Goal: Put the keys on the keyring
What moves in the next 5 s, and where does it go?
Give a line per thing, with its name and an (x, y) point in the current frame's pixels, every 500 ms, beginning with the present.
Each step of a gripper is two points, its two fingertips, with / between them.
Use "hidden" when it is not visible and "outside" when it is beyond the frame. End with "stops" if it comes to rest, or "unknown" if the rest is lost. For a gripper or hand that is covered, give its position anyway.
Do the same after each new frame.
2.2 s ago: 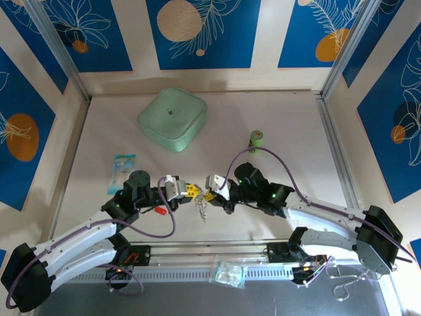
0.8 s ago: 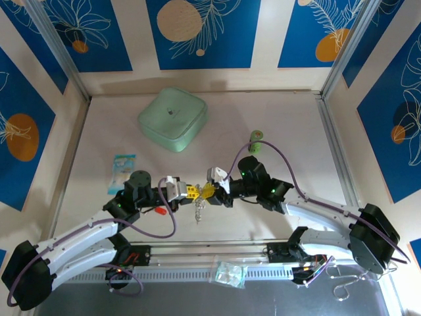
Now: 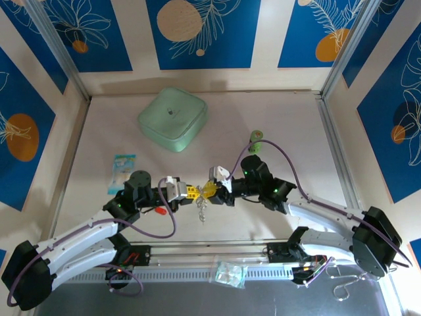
robot's left gripper: (199, 194)/(199, 194) (199, 193)/(199, 193) (198, 190)/(199, 196) (199, 192)/(199, 195) (199, 192)/(199, 192) (201, 189)/(201, 189) (202, 190)/(202, 190) (201, 185)/(203, 193) (201, 190)/(202, 193) stops

